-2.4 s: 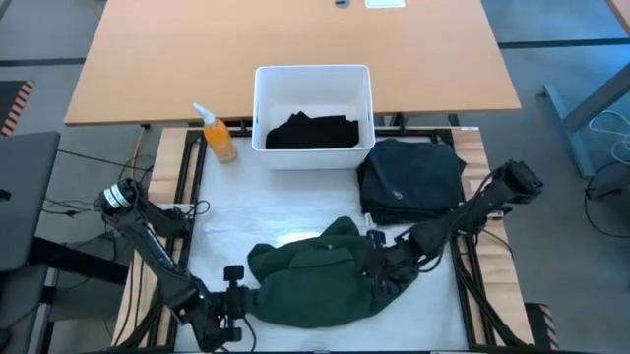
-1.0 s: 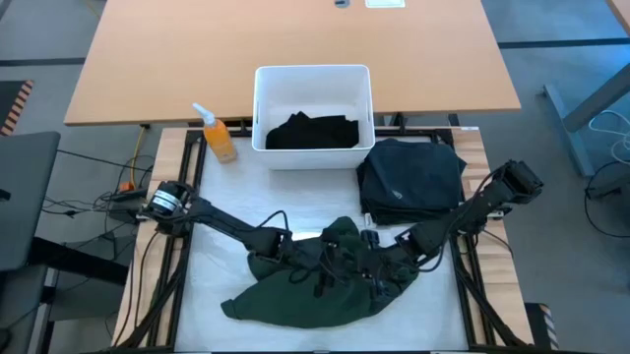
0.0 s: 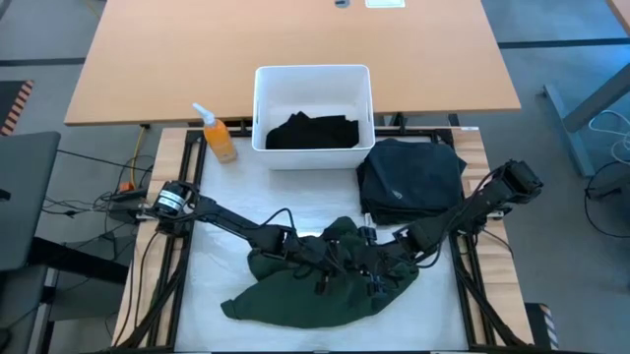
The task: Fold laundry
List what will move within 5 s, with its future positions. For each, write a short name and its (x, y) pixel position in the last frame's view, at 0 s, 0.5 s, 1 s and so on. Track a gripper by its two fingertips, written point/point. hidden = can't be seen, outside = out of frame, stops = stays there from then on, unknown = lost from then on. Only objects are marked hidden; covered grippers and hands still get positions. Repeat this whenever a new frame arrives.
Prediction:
dark green shirt: (322, 278) (317, 277) (300, 275) (299, 274) (299, 274) (299, 274) (299, 274) (299, 274) (305, 268) (309, 258) (298, 251)
robot's left gripper: (352, 268)/(352, 269) (341, 254)/(341, 255) (286, 261)/(286, 261) (270, 272)/(270, 272) (269, 280)/(269, 280) (268, 276)/(268, 276) (267, 274)/(267, 274) (266, 279)/(266, 279) (261, 294)/(261, 294) (229, 223)/(229, 223) (224, 204)/(224, 204)
robot's right gripper: (350, 271)/(350, 267) (351, 263)/(350, 259) (374, 260)/(375, 249) (373, 291)/(374, 273) (372, 299)/(373, 280) (385, 295)/(387, 278) (375, 273)/(383, 261) (371, 266)/(371, 266) (392, 257)/(392, 256) (397, 207)/(397, 207) (388, 207)/(388, 205)

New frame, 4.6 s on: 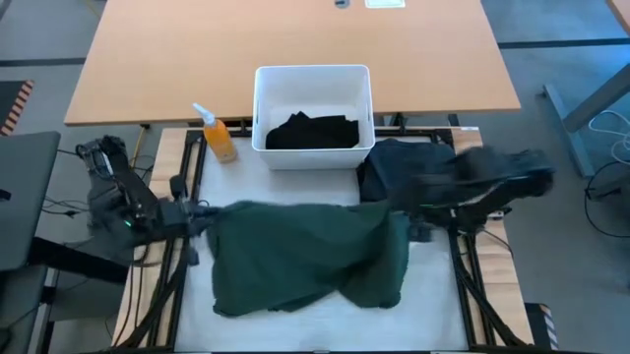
dark green shirt: (306, 254) (296, 250) (288, 254) (288, 253) (288, 253) (291, 252) (289, 256) (298, 282) (316, 292) (327, 264) (325, 269)
stack of folded navy clothes: (411, 182) (411, 182) (411, 182) (408, 184) (406, 187) (398, 206) (394, 218) stops
robot's left gripper: (229, 211)/(229, 211) (224, 204)/(224, 204) (224, 206)/(224, 206) (224, 206)/(224, 206) (224, 208)/(224, 208) (225, 208)/(225, 208) (227, 213)/(227, 213) (236, 266)/(236, 266) (241, 269)/(241, 269) (244, 202)/(244, 202) (269, 246)/(269, 246)
robot's right gripper: (391, 208)/(391, 208) (391, 208)/(391, 204) (379, 225)/(381, 211) (355, 217)/(357, 204) (357, 213)/(357, 212) (366, 208)/(366, 207) (364, 213)/(364, 212) (376, 272)/(376, 271) (400, 250)/(400, 249) (395, 175)/(395, 174) (377, 220)/(377, 219)

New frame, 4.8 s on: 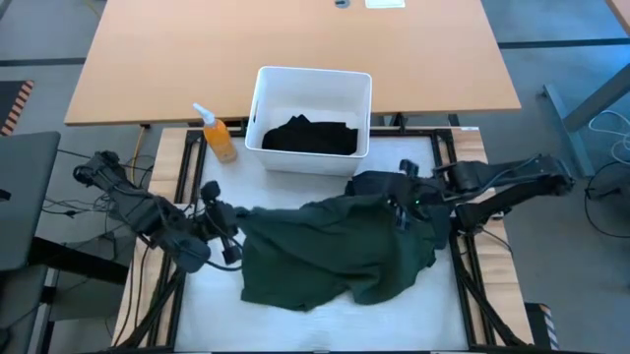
dark green shirt: (333, 251) (314, 297) (305, 311) (309, 276) (308, 265) (302, 268) (302, 268) (302, 268) (302, 268) (297, 280) (295, 284)
robot's left gripper: (256, 213)/(256, 213) (225, 327)/(225, 327) (250, 226)/(250, 226) (222, 200)/(222, 200) (223, 221)/(223, 221) (222, 223)/(222, 223) (220, 222)/(224, 230) (226, 212)/(231, 222) (260, 277)/(257, 290) (244, 311)/(242, 318) (247, 329)/(247, 330)
robot's right gripper: (380, 198)/(380, 197) (395, 262)/(394, 261) (383, 196)/(383, 195) (379, 182)/(380, 182) (365, 256)/(365, 255) (361, 281)/(361, 279) (371, 278)/(371, 271) (360, 285)/(359, 273) (347, 307)/(345, 294) (346, 312)/(344, 300) (357, 334)/(354, 321)

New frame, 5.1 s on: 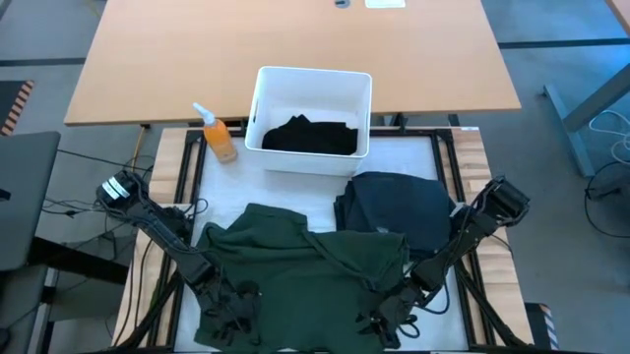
robot's left gripper: (250, 331)/(250, 332) (274, 281)/(273, 282) (262, 207)/(263, 215) (260, 201)/(261, 211) (257, 204)/(257, 206) (259, 201)/(259, 201) (257, 202)/(257, 202) (242, 229)/(242, 229) (226, 274)/(226, 274) (222, 261)/(222, 267) (232, 239)/(233, 246)
robot's right gripper: (359, 335)/(356, 322) (366, 313)/(363, 300) (362, 291)/(361, 278) (360, 288)/(359, 276) (362, 292)/(361, 279) (368, 284)/(368, 272) (369, 272)/(369, 271) (376, 274)/(376, 273) (379, 285)/(379, 283) (386, 288)/(386, 283) (384, 282)/(384, 278)

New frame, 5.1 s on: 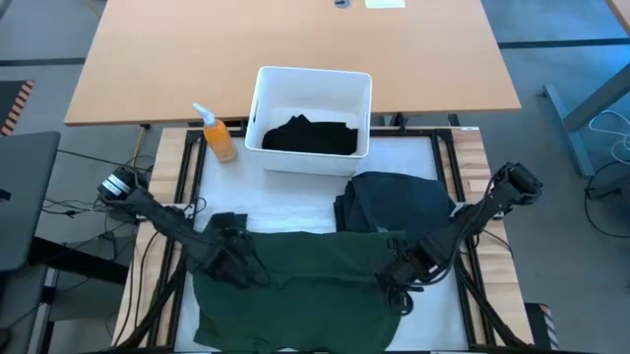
dark green shirt: (295, 289) (294, 285) (293, 277) (293, 277) (293, 277) (293, 277) (293, 277) (293, 277) (293, 277) (294, 276) (294, 267)
robot's left gripper: (234, 236)/(235, 243) (223, 226)/(224, 231) (227, 214)/(230, 219) (237, 206)/(240, 211) (237, 254)/(236, 261) (225, 310)/(222, 317) (224, 328)/(221, 336) (218, 320)/(214, 333) (220, 318)/(215, 333) (219, 321)/(219, 323) (220, 282)/(220, 283)
robot's right gripper: (385, 284)/(385, 279) (381, 267)/(381, 255) (375, 240)/(377, 229) (369, 244)/(370, 232) (362, 310)/(359, 296) (356, 347)/(352, 334) outside outside outside/(360, 348) (363, 351)/(362, 349) (365, 325)/(365, 324)

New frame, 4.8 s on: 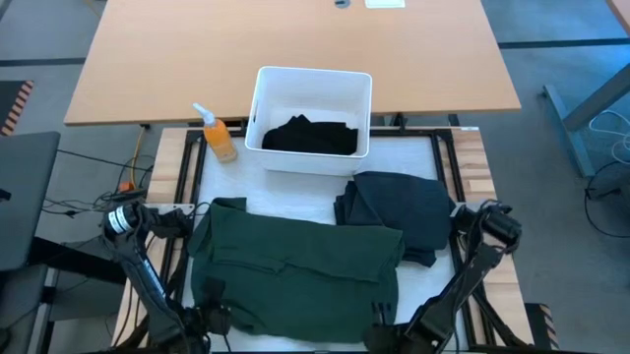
dark green shirt: (294, 274) (293, 257) (293, 250) (293, 249) (293, 249) (293, 249) (293, 249) (294, 249) (295, 249) (297, 250) (293, 258)
robot's left gripper: (221, 306)/(221, 306) (235, 257)/(235, 257) (240, 225)/(240, 225) (238, 222)/(238, 224) (232, 210)/(231, 217) (280, 240)/(281, 249) (295, 252)/(295, 261) (296, 254)/(297, 262) (305, 265)/(305, 273) (322, 275)/(322, 284) (340, 300)/(337, 309)
robot's right gripper: (364, 343)/(364, 341) (374, 286)/(374, 285) (378, 248)/(378, 247) (379, 238)/(382, 233) (385, 226)/(391, 215) (380, 264)/(388, 254) (391, 274)/(405, 265) (379, 272)/(392, 264) (384, 274)/(384, 274) (373, 260)/(374, 259) (344, 253)/(344, 251)

